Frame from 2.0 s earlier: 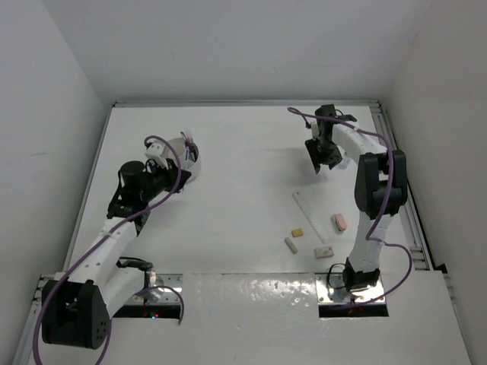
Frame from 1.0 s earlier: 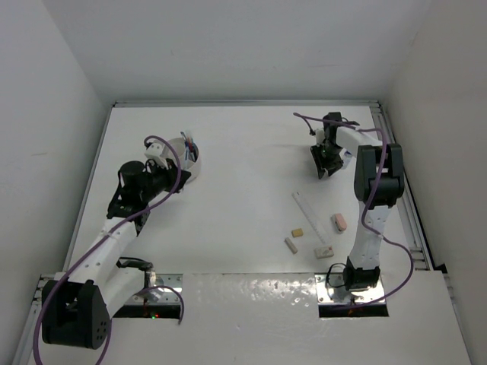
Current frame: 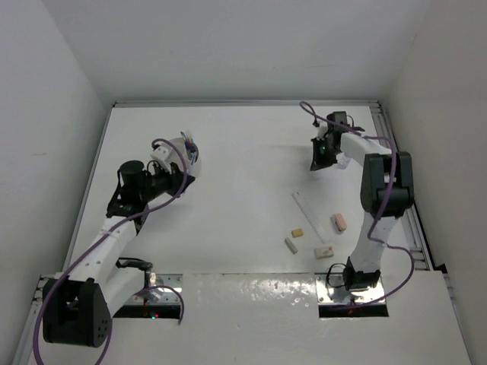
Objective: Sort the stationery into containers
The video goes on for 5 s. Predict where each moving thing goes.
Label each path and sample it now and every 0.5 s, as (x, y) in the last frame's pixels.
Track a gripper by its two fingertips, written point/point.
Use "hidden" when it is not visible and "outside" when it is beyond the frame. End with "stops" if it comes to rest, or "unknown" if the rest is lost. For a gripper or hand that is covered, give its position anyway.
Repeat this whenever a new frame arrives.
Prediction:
blue and clear pen: (189, 173) (197, 177) (197, 175) (195, 170) (195, 167) stops
clear pen cap: (313, 173) (240, 130) (207, 134) (204, 137) (203, 138) stops
robot's right gripper: (312, 169)/(313, 169) (233, 124)/(234, 124) (211, 125)/(212, 125) (205, 133)/(206, 133) (207, 133)/(207, 133) (206, 134)/(207, 134) (204, 137)/(205, 137) (203, 132)/(204, 132) stops

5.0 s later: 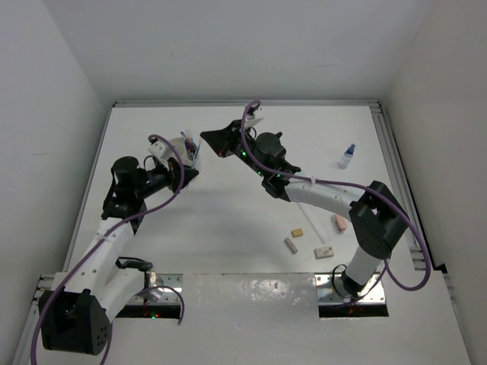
blue and clear pen: (193, 163) (193, 163) (193, 163) (193, 162) (194, 166) (197, 179) (197, 187) stops
clear pen cap: (200, 139) (201, 138) (201, 137) (200, 139) (201, 143) (207, 157) (207, 169) stops
robot's left gripper: (196, 169)/(198, 170) (196, 169)/(197, 170) (196, 169)/(197, 170) (195, 169)/(197, 170) (194, 174)/(196, 176) (198, 186)/(200, 188) (200, 190)/(202, 192) stops
robot's right gripper: (203, 132)/(204, 132) (204, 131)/(205, 131) (204, 130)/(205, 130) (202, 132)/(203, 132) (204, 137)/(205, 136) (209, 151)/(210, 151) (210, 163)/(211, 162) stops

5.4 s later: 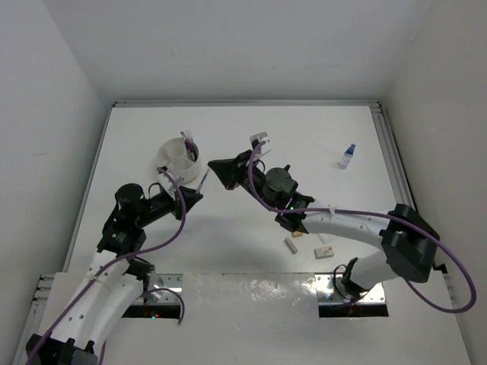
blue and clear pen: (199, 189) (198, 186) (200, 182) (205, 181) (206, 181) (202, 176) (195, 165) (192, 160) (191, 157) stops
clear pen cap: (208, 168) (205, 168) (205, 166) (208, 164) (209, 164) (204, 159) (195, 147) (191, 142) (189, 139) stops
robot's left gripper: (201, 192)/(202, 195) (200, 189)/(202, 191) (202, 184)/(204, 185) (209, 181)/(211, 183) (209, 181)/(211, 182) (206, 181)/(208, 182) (203, 173)/(205, 175) (194, 157)/(197, 159) (195, 162)/(198, 164) (196, 164)/(198, 165) (185, 158)/(206, 171)
robot's right gripper: (211, 161)/(211, 161) (207, 162)/(208, 162) (206, 160)/(207, 160) (210, 159)/(211, 159) (210, 160)/(211, 160) (206, 161)/(207, 161) (200, 168)/(203, 166) (206, 172)/(216, 165) (193, 152)/(204, 141) (189, 155)/(194, 150) (189, 151)/(189, 150)

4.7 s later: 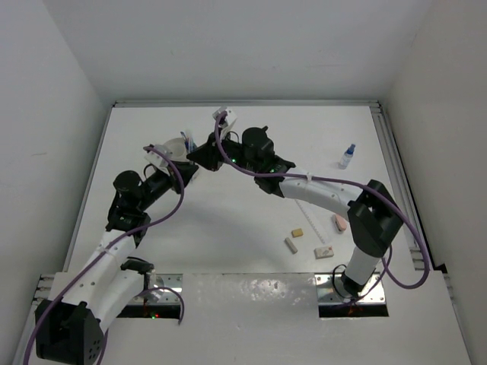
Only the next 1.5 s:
blue and clear pen: (190, 157) (190, 148) (194, 133) (193, 143)
clear pen cap: (189, 138) (190, 131) (194, 117) (193, 129)
robot's left gripper: (196, 164)/(198, 166) (176, 159)/(201, 169) (138, 173)/(167, 166) (135, 176)/(164, 167)
robot's right gripper: (189, 153)/(190, 152) (191, 138)/(192, 138) (192, 126)/(193, 125) (191, 131)/(192, 130)

